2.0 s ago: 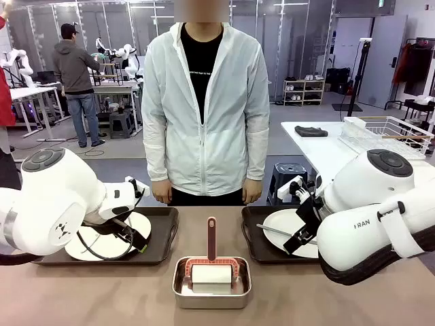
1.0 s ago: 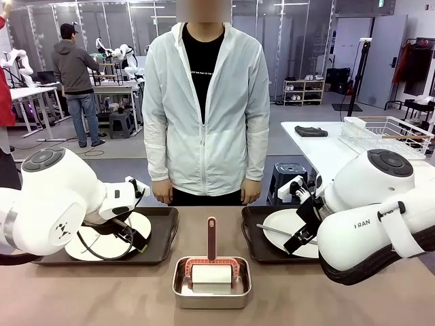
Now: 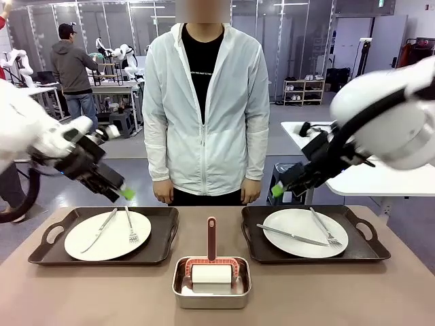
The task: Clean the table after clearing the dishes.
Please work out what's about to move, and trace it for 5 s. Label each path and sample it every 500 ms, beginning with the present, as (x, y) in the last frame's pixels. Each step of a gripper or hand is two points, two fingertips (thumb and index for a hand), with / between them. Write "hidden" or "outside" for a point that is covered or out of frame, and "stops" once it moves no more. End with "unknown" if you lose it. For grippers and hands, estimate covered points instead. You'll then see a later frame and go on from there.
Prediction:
dark brown tray: (107, 236) (107, 236) (107, 236) (107, 236) (107, 236) (118, 229) (138, 219) (158, 208) (269, 161) (300, 146) (318, 146)
white plate: (108, 236) (108, 236) (108, 236) (108, 236) (108, 236) (119, 229) (137, 218) (156, 206) (268, 160) (301, 145) (317, 146)
silver knife: (100, 231) (100, 231) (100, 231) (100, 231) (100, 231) (110, 225) (127, 214) (143, 204) (257, 161) (296, 147) (313, 148)
silver fork: (130, 225) (130, 225) (130, 225) (130, 225) (130, 225) (139, 219) (153, 208) (168, 198) (269, 156) (297, 142) (312, 142)
hand on the left: (171, 199)/(168, 204) (171, 199)/(168, 204) (172, 199)/(169, 203) (178, 197)/(175, 201) (148, 192)/(143, 197) (126, 191)/(119, 197) (116, 194)/(108, 201) (106, 197)/(96, 204) (230, 169)/(224, 176) (297, 158)/(292, 164) (320, 156)/(315, 163)
hand on the right: (243, 199)/(245, 204) (243, 199)/(245, 204) (243, 200)/(246, 205) (249, 202)/(253, 207) (237, 197)/(238, 203) (223, 192)/(226, 198) (213, 188)/(217, 193) (203, 183)/(209, 188) (264, 143)/(271, 143) (271, 132)/(276, 132) outside
robot's left gripper: (132, 198)/(118, 199) (83, 157)/(83, 177) (32, 145)/(36, 167) outside/(1, 164) outside outside outside outside outside (2, 133)/(3, 157) (75, 120)/(75, 128)
robot's right gripper: (295, 195)/(275, 194) (329, 188)/(321, 167) (407, 184)/(405, 157) outside outside stops

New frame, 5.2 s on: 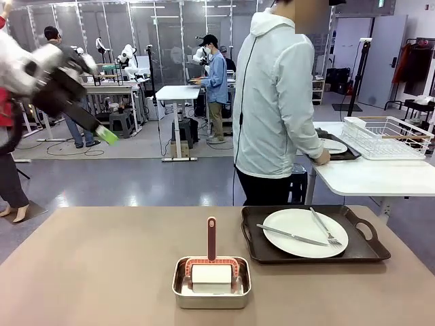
silver knife: (319, 149) (324, 148) (325, 148) (325, 148) (323, 147) (322, 141) (324, 121) (324, 103) (321, 100) (323, 107) (355, 106)
dark gray cloth: (311, 131) (311, 131) (311, 131) (311, 131) hidden hidden (317, 107) (328, 101) (328, 103) (323, 111) hidden
hand on the left: (329, 156)/(325, 162) (330, 153)/(326, 160) (330, 148)/(327, 154) (331, 143)/(327, 148) (330, 142)/(324, 146) (330, 137)/(324, 142) (328, 119)/(327, 121) (323, 102)/(327, 100) (319, 101)/(324, 97) (323, 107)/(326, 106) (355, 106)/(358, 109)
hand on the right: outside outside (302, 122)/(307, 124) outside outside outside outside (324, 94)/(330, 92) (320, 99)/(327, 98) (315, 105)/(322, 107) outside
robot's left gripper: (112, 138)/(112, 137) (140, 186)/(140, 174) (139, 183)/(140, 171) (159, 190)/(162, 177) (194, 203)/(197, 189) (201, 218)/(203, 206) (207, 231)/(208, 218) (211, 245)/(213, 232) (213, 248)/(214, 240) (213, 246)/(213, 245) (213, 246)/(213, 245)

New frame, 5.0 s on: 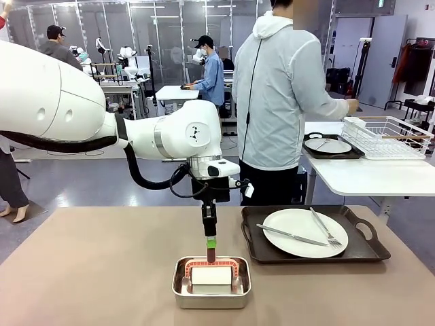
silver knife: (355, 106) (356, 120) (356, 125) stops
silver fork: (322, 144) (322, 144) (323, 144) (324, 144) (323, 135) (323, 125) (323, 116) (322, 113) (321, 109) (322, 117) (323, 113)
pink lint roller: (211, 262) (207, 237) (192, 213) (168, 191) (170, 188) (164, 201) (153, 222) (144, 229) (136, 236) (102, 235) (65, 232)
dark gray cloth: hidden hidden hidden hidden (313, 128) (319, 124) (326, 118) stops
hand on the left: (355, 106)/(358, 109) (355, 118)/(354, 122) (344, 131)/(340, 136) (325, 144)/(319, 149) (329, 132)/(326, 137) (326, 123)/(325, 127) (319, 117)/(321, 121) (318, 115)/(320, 120) (318, 114)/(319, 118) (319, 118)/(319, 123) (323, 114)/(323, 119)
robot's left gripper: (213, 246)/(213, 245) (212, 228)/(211, 225) (197, 177)/(193, 176) (165, 174)/(160, 175) (170, 169)/(164, 170) (156, 180)/(150, 182) (148, 209)/(143, 213) (139, 220)/(135, 224) (128, 225)/(124, 228) (96, 221)/(90, 224) (57, 215)/(50, 216)

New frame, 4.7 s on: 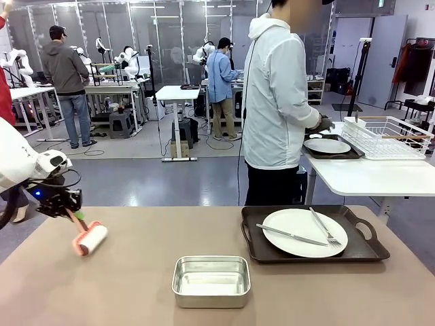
white plate: (328, 145) (328, 145) (328, 145) (328, 145) (328, 145) (325, 144) (318, 136) (326, 133) (333, 130) (329, 125) (331, 125)
silver fork: (322, 122) (324, 107) (347, 102) (354, 114) (355, 126) stops
pink lint roller: (86, 233) (51, 232) (51, 215) (57, 205) (54, 203) (54, 203) (63, 205) (105, 217) (148, 228) (187, 244) (209, 251)
dark gray cloth: (321, 124) (325, 112) (313, 115) (306, 117) hidden (316, 119) (320, 110) (322, 118) (324, 126) (332, 121) (324, 126)
hand on the left: (319, 120)/(318, 126) (325, 111)/(325, 115) (347, 101)/(348, 106) (354, 107)/(353, 112) (349, 116)/(349, 122) (334, 147)/(338, 151) (334, 138)/(331, 144) (333, 133)/(331, 140) (333, 127)/(331, 136) (332, 118)/(328, 128) (333, 119)/(328, 129)
hand on the right: outside (318, 100)/(326, 102) outside outside outside outside outside outside outside (326, 111)/(335, 115) outside
robot's left gripper: (79, 217)/(73, 219) (44, 215)/(37, 215) (49, 207)/(42, 208) (55, 186)/(48, 186) (52, 187)/(44, 187) (52, 187)/(44, 187) (52, 187)/(44, 187) (80, 179)/(72, 177) (145, 198)/(142, 193) (193, 236)/(193, 228) (216, 239)/(216, 233)

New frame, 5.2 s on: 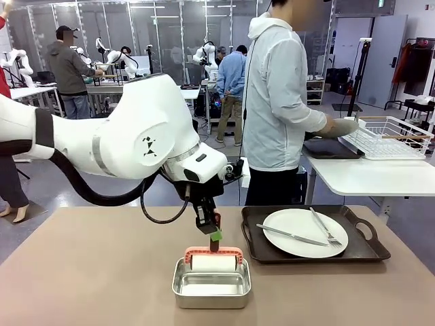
white plate: (335, 128) (359, 115) (382, 102) (396, 112) (401, 119) (404, 126) stops
pink lint roller: (214, 250) (215, 255) (217, 260) stops
dark gray cloth: (315, 132) (315, 130) (314, 127) (308, 132) (307, 129) (307, 126) (308, 128) stops
hand on the left: (334, 123)/(330, 132) (359, 110)/(354, 120) (383, 96)/(379, 107) (405, 98)/(400, 107) (398, 115)/(391, 124) (383, 136)/(374, 145) (324, 156)/(315, 160) (281, 170)/(272, 171) (293, 165)/(284, 167) (274, 169)/(264, 170) (227, 175)/(222, 178)
robot's left gripper: (218, 237)/(218, 231) (219, 237)/(218, 232) (220, 245)/(220, 240) (219, 247)/(218, 242) (212, 241)/(212, 223) (217, 240)/(216, 218) (217, 241)/(216, 218) (217, 241)/(216, 218) (217, 241)/(216, 218) (203, 193)/(193, 184) (125, 133)/(119, 150)

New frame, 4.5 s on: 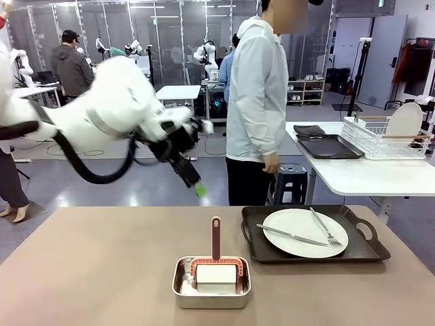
dark brown tray: (312, 234) (312, 234) (312, 234) (312, 234) (312, 234) (312, 234) (312, 234) (312, 234) (312, 234) (300, 229) (287, 221)
white plate: (305, 233) (305, 233) (305, 233) (305, 233) (305, 233) (305, 233) (305, 233) (305, 233) (305, 233) (296, 228) (285, 219)
silver knife: (292, 236) (292, 236) (292, 236) (292, 236) (292, 236) (292, 236) (292, 236) (292, 236) (292, 236) (284, 231) (275, 224)
silver fork: (326, 228) (326, 228) (326, 228) (326, 228) (326, 228) (326, 228) (326, 228) (326, 228) (326, 228) (313, 221) (299, 211)
hand on the left: (274, 169)/(264, 170) (227, 175)/(222, 178) (181, 181)/(179, 185) (171, 191)/(169, 196) (186, 202)/(182, 208) (180, 203)/(177, 209) (196, 200)/(195, 206) (209, 195)/(210, 201) (222, 203)/(224, 211) (225, 207)/(224, 216) (224, 208)/(222, 217)
hand on the right: outside outside (239, 185)/(241, 190) (246, 192)/(249, 197) (258, 203)/(262, 209) (256, 204)/(259, 209) (253, 203)/(256, 209) (291, 200)/(297, 204) (346, 208)/(358, 211) (326, 203)/(337, 204) (305, 195)/(314, 195)
robot's left gripper: (203, 193)/(193, 184) (125, 133)/(119, 150) (73, 129)/(69, 151) (40, 141)/(25, 162) (26, 141)/(2, 160) (27, 142)/(3, 161) (3, 148)/outside outside stops

